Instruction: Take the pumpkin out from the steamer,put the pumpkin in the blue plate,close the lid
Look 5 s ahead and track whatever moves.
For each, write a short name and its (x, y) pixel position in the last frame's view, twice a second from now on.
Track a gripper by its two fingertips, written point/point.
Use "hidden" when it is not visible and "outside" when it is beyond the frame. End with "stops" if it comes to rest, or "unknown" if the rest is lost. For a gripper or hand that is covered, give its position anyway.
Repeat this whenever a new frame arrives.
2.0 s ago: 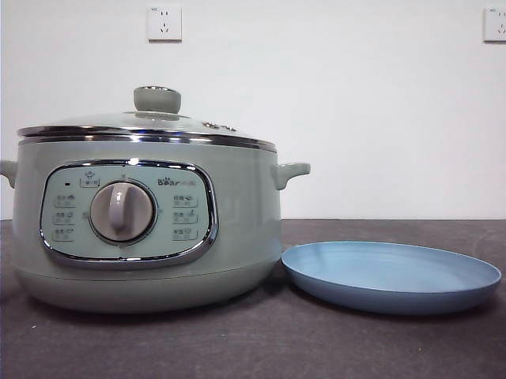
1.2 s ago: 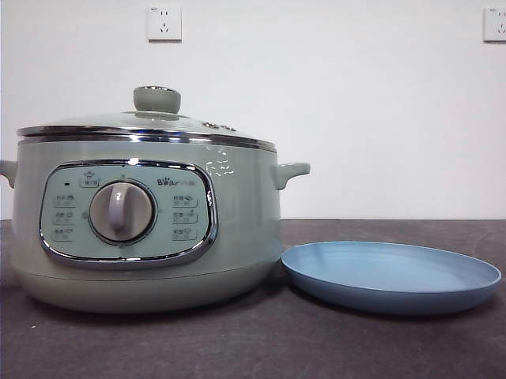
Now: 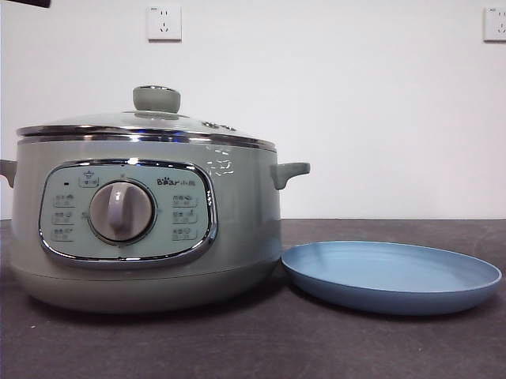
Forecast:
glass steamer lid: (148, 122) (148, 122) (148, 122) (148, 123) (146, 116) (120, 64) (89, 1) hidden hidden hidden hidden
left gripper: (49, 5)/(83, 0) (105, 38)/(144, 5) (142, 83)/(185, 64) (145, 109)/(188, 100) (142, 101)/(179, 97) (137, 87)/(173, 83) outside outside outside outside outside
right gripper: outside (443, 0)/(479, 11) (439, 0)/(485, 21) (439, 0)/(485, 21) (431, 0)/(482, 21) (369, 0)/(431, 24) (246, 17)/(314, 52) (146, 97)/(210, 126) (121, 184)/(177, 185) (202, 181)/(258, 177) (363, 148)/(431, 141)

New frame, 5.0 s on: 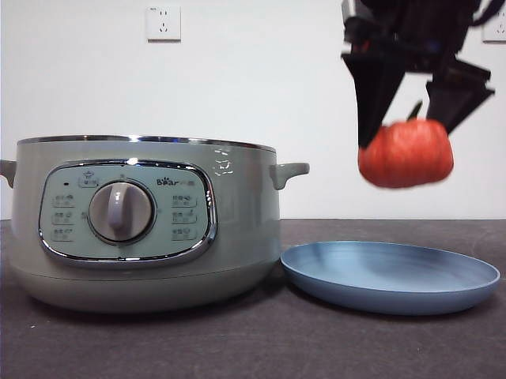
glass steamer lid: hidden hidden hidden (109, 8) (127, 66) (142, 115) (146, 116) (152, 121) (148, 124) stops
small orange pumpkin: (406, 152) (381, 230) (385, 254) (389, 255) stops
left gripper: outside outside outside outside (124, 38)/(161, 36) (138, 101)/(176, 96) (143, 102)/(181, 97) (148, 108)/(186, 104) (144, 111)/(181, 110) (82, 67)/(130, 58) (14, 43)/(23, 29)
right gripper: (364, 145)/(432, 138) (342, 221)/(406, 215) (344, 242)/(410, 232) (358, 92)/(431, 108) (387, 13)/(465, 36) (391, 18)/(470, 40) (391, 18)/(470, 40) (391, 18)/(470, 40) (391, 18)/(470, 40) (409, 4)/(465, 20) (414, 1)/(448, 13)

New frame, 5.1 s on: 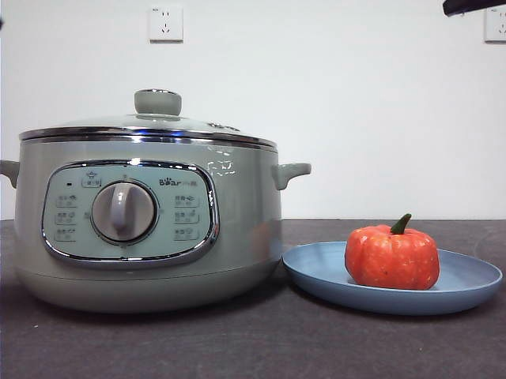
right gripper: (415, 0)/(445, 11) (448, 22)/(456, 43) (470, 70)/(475, 78) (481, 88)/(488, 97) (484, 94)/(492, 103) (484, 94)/(492, 103) outside outside outside outside outside

